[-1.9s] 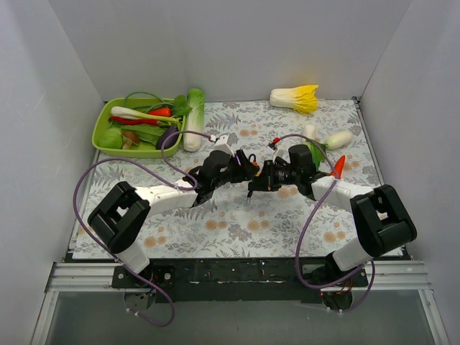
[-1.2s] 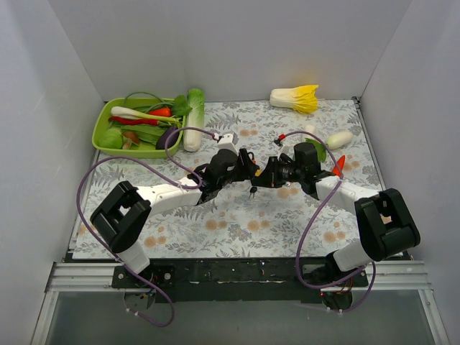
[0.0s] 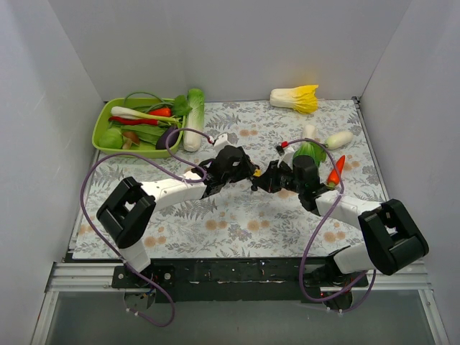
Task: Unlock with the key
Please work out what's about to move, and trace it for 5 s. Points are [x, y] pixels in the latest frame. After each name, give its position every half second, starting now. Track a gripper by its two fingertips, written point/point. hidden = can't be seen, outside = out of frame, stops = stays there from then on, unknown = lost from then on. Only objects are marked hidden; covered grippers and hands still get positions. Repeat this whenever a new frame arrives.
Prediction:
orange padlock: [247, 161] [246, 160] [246, 160] [246, 159] [246, 159] [248, 157] [251, 150] [252, 146] [252, 149] [245, 166] [232, 176]
black-headed keys: [254, 185] [252, 185] [252, 185] [251, 184] [250, 182] [251, 178] [250, 175] [250, 174] [249, 177] [240, 191] [224, 200]
robot's left gripper: [246, 172]/[255, 169] [248, 171]/[256, 167] [248, 171]/[256, 168] [246, 170]/[255, 166] [248, 171]/[257, 168] [249, 169]/[257, 165] [252, 160]/[259, 158] [254, 156]/[261, 155] [255, 157]/[262, 155] [241, 174]/[246, 174] [230, 182]/[229, 186]
robot's right gripper: [254, 180]/[254, 180] [252, 180]/[253, 180] [252, 180]/[253, 180] [251, 178]/[252, 178] [252, 175]/[252, 175] [252, 173]/[252, 173] [253, 166]/[254, 166] [255, 162]/[255, 162] [256, 161]/[260, 159] [262, 138]/[274, 127] [251, 159]/[252, 144]

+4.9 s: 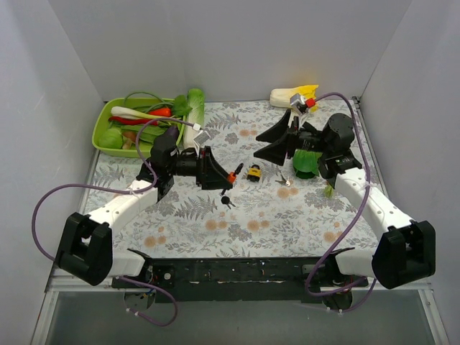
orange padlock: [233, 175] [228, 179] [228, 179] [227, 175] [225, 174] [222, 178] [216, 190] [211, 197] [207, 197] [204, 188] [198, 180]
black-headed keys: [226, 200] [219, 202] [218, 201] [214, 192] hidden hidden [206, 213] [203, 214] [202, 211] [202, 203] [197, 195]
robot's left gripper: [232, 180]/[233, 185] [228, 185]/[226, 189] [228, 184]/[227, 188] [224, 176]/[226, 180] [221, 173]/[227, 179] [216, 175]/[224, 180] [208, 196]/[217, 198] [208, 203]/[216, 202] [202, 201]/[211, 200] [198, 193]/[207, 192] [190, 185]/[200, 183]
robot's right gripper: [254, 153]/[256, 138] [237, 177]/[235, 164] [232, 179]/[229, 169] [230, 172]/[230, 169] [230, 168]/[230, 168] [227, 169]/[227, 169] [241, 153]/[249, 150] [244, 158]/[252, 154] [246, 160]/[255, 156] [247, 159]/[255, 155] [252, 160]/[264, 156]

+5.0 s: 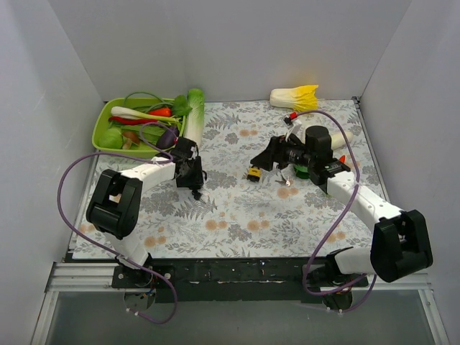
yellow padlock: [254, 173] [254, 173] [254, 173] [254, 173] hidden hidden hidden hidden [236, 171] [235, 172] [233, 175]
robot's left gripper: [191, 185]/[201, 184] [187, 181]/[196, 179] [185, 180]/[204, 177] [194, 151]/[216, 149] [202, 151]/[221, 150] [203, 151]/[222, 150] [204, 151]/[223, 150] [213, 158]/[230, 153] [225, 168]/[235, 160] [233, 170]/[235, 168] [236, 170]/[236, 169]
robot's right gripper: [251, 160]/[263, 156] [259, 165]/[273, 161] [262, 166]/[278, 162] [256, 175]/[272, 171] [247, 172]/[264, 170] [245, 176]/[262, 174] [246, 172]/[260, 171] [243, 177]/[256, 173] [228, 174]/[239, 166] stops

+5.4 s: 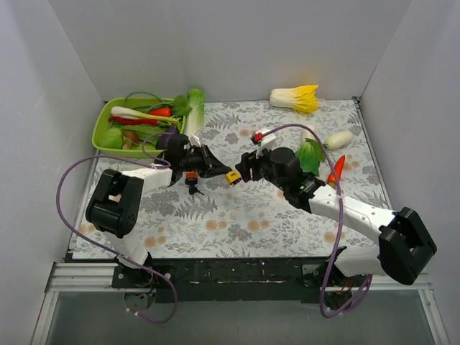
yellow padlock: [232, 176] [228, 169] stops
robot's left gripper: [230, 171]/[230, 170] [224, 163]/[225, 162] [223, 161]/[223, 161] [222, 161]/[222, 161] [222, 160]/[222, 159] [221, 159]/[221, 159] [218, 158]/[219, 158] [220, 155]/[220, 154] [224, 163]/[224, 163] stops
robot's right gripper: [235, 166]/[249, 158] [234, 175]/[243, 171] [230, 172]/[238, 171] [230, 172]/[235, 171] [230, 171]/[235, 171] [229, 170]/[233, 170] [235, 171]/[237, 171] [238, 161]/[249, 162] [234, 173]/[247, 168] [226, 178]/[237, 174] [228, 176]/[234, 174]

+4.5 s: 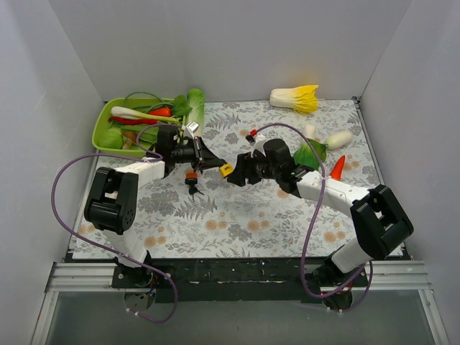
yellow padlock: [226, 169] [225, 168] [225, 166] [225, 167] [226, 169] [226, 172] [225, 173] [225, 173] [225, 176] [225, 184] [229, 191]
robot's left gripper: [223, 163]/[224, 163] [224, 163]/[224, 163] [223, 161]/[223, 161] [223, 161]/[223, 161] [224, 164]/[224, 163] [224, 167]/[224, 167] [223, 168]/[223, 168] [223, 167]/[223, 167] [224, 166]/[224, 166] [225, 177]/[225, 177] [233, 187]/[233, 187]
robot's right gripper: [227, 179]/[238, 175] [227, 176]/[234, 174] [229, 174]/[235, 172] [235, 175]/[241, 173] [234, 172]/[236, 171] [232, 179]/[235, 177] [231, 181]/[235, 179] [232, 184]/[238, 181] [235, 183]/[235, 183] [232, 198]/[232, 198] [236, 209]/[236, 209]

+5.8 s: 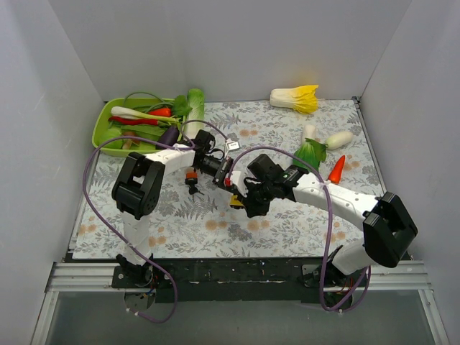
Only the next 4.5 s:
yellow padlock: [236, 200] [242, 201] [244, 201] [231, 193] [226, 188] [224, 183] [222, 179] stops
robot's left gripper: [241, 195]/[241, 195] [243, 197]/[243, 196] [245, 196]/[245, 196] [229, 187]/[229, 187] [224, 180]/[224, 179] [218, 171]/[227, 165] [212, 163]/[226, 160] [214, 145]/[230, 146] [212, 140]/[229, 143] [211, 142]/[228, 144]
robot's right gripper: [248, 214]/[248, 214] [255, 207]/[255, 206] [256, 204]/[256, 204] [242, 200]/[248, 190] [249, 184]/[260, 175] [257, 178]/[269, 172] [272, 174]/[285, 171] [282, 177]/[294, 176] [283, 182]/[292, 182] [284, 180]/[287, 180]

